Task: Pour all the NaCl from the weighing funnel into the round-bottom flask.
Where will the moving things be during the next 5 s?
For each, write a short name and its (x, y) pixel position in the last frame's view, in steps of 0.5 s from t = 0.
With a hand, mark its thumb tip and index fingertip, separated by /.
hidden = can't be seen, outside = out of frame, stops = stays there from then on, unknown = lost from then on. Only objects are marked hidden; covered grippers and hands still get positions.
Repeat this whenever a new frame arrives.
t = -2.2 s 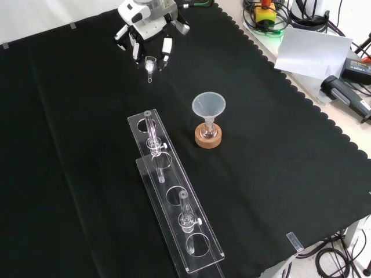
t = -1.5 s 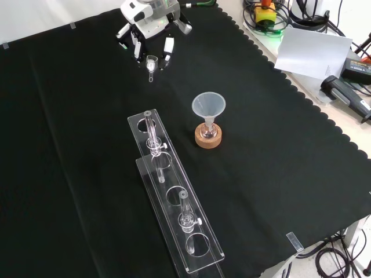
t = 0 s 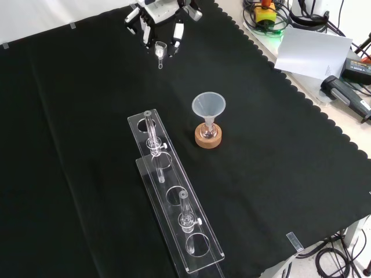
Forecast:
glass weighing funnel: (161, 53) (167, 52) (174, 51) (181, 51) (188, 55) (196, 61) (203, 67) (205, 73) (203, 74) (202, 73) (201, 71)
robot hand: (170, 55)/(151, 51) (177, 54)/(158, 50) (184, 53)/(164, 50) (190, 53)/(171, 50) (198, 57)/(178, 54) (205, 62)/(185, 61) (211, 68)/(192, 68) (214, 73)/(195, 74) (212, 75)/(192, 76) (212, 72)/(191, 75) (211, 71)/(190, 74)

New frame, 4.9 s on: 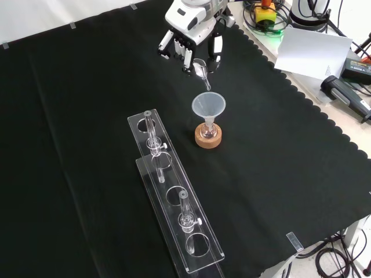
glass weighing funnel: (201, 71) (201, 71) (201, 71) (202, 70) (205, 71) (206, 74) (201, 75) (196, 73) (194, 71) stops
robot hand: (211, 71)/(190, 74) (211, 70)/(190, 74) (211, 69)/(190, 75) (212, 68)/(190, 74) (214, 68)/(193, 76) (216, 70)/(194, 80) (211, 71)/(188, 83) (206, 68)/(182, 80) (204, 65)/(179, 79) (203, 63)/(178, 78) (202, 63)/(178, 78)

